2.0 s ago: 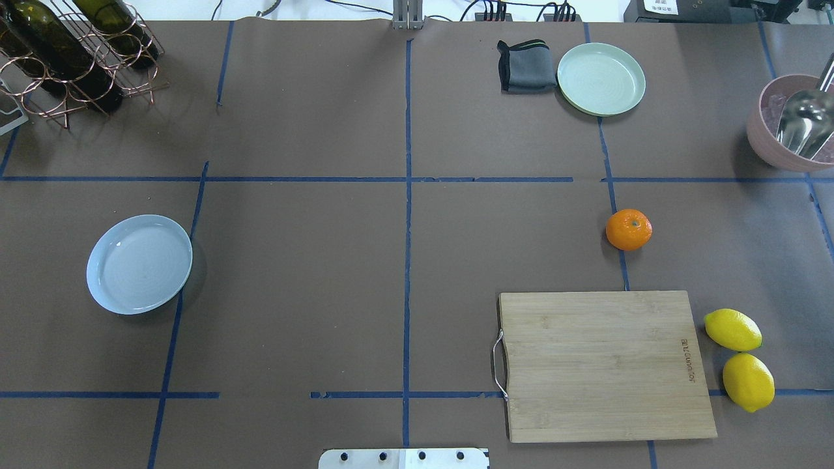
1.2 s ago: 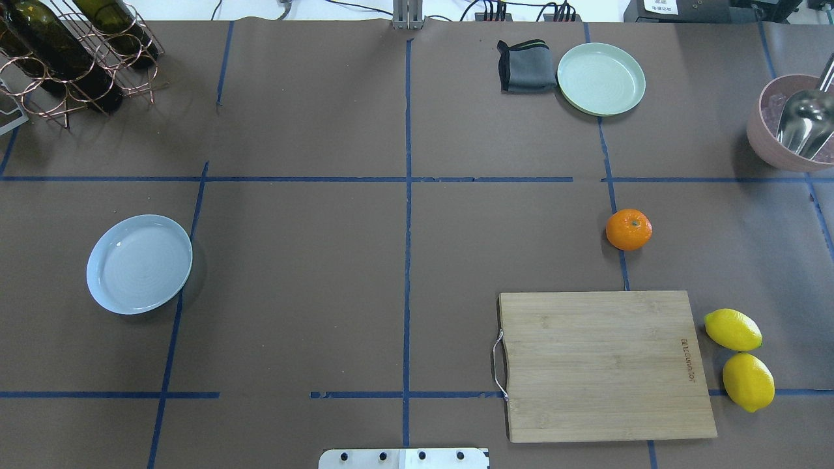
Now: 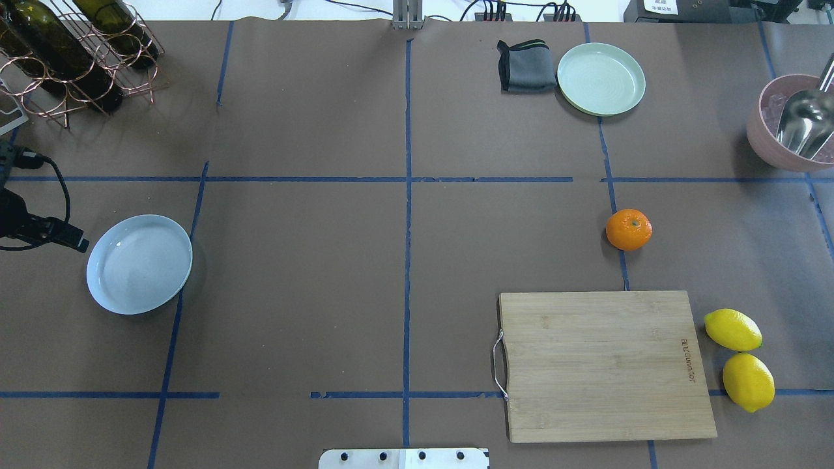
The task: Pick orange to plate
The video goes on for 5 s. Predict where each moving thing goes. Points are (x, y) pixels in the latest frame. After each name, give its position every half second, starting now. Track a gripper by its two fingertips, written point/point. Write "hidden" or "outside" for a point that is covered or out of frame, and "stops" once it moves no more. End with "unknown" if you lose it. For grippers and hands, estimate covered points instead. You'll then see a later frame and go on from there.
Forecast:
light blue plate: (139, 264) (139, 264) (149, 263) (198, 253) (338, 218) (395, 238) (410, 248) stops
robot's left gripper: (41, 239)/(84, 247) (68, 255)/(106, 262) (92, 257)/(108, 260) (145, 243)/(146, 243) (283, 221)/(284, 220) (354, 246)/(355, 246) (363, 255)/(364, 254) (361, 251)/(382, 247) (356, 247)/(388, 238) stops
robot's right gripper: outside outside outside outside outside outside outside (790, 189)/(829, 183) (657, 194)/(701, 201) (614, 215)/(660, 222) (608, 225)/(655, 229)

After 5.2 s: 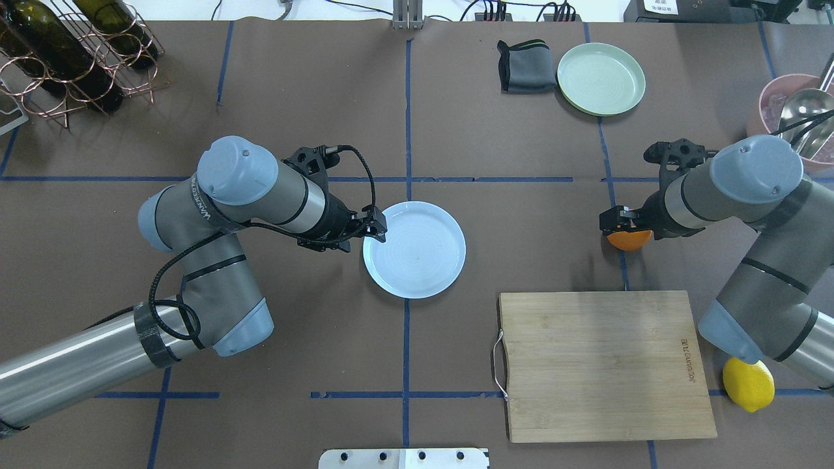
orange: (628, 229) (628, 229) (627, 228) (602, 230) (540, 234) (479, 238) (440, 243) (423, 247) (420, 246) stops
robot's left gripper: (351, 247)/(383, 238) (351, 245)/(383, 237) (351, 243)/(386, 233) (304, 229)/(346, 217) (203, 225)/(246, 222) (77, 203)/(119, 213) (11, 190)/(52, 206) stops
robot's right gripper: (605, 230)/(652, 234) (603, 234)/(649, 236) (601, 228)/(647, 230) (605, 227)/(644, 229) (570, 210)/(609, 214) (467, 219)/(506, 230) (410, 241)/(448, 253) (405, 241)/(443, 252) (403, 238)/(441, 250) (400, 238)/(439, 250) (424, 210)/(471, 228)

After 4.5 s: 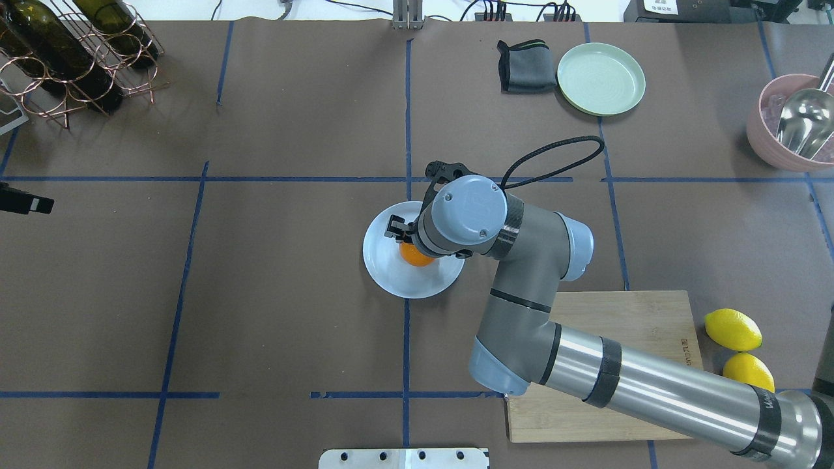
robot's left gripper: (7, 189)/(49, 206) (7, 189)/(48, 206) outside/(29, 202) outside outside outside outside outside outside outside outside
robot's right gripper: (400, 239)/(439, 250) (419, 214)/(466, 230) (561, 150)/(608, 168) (740, 149)/(792, 145) outside outside outside outside outside outside outside

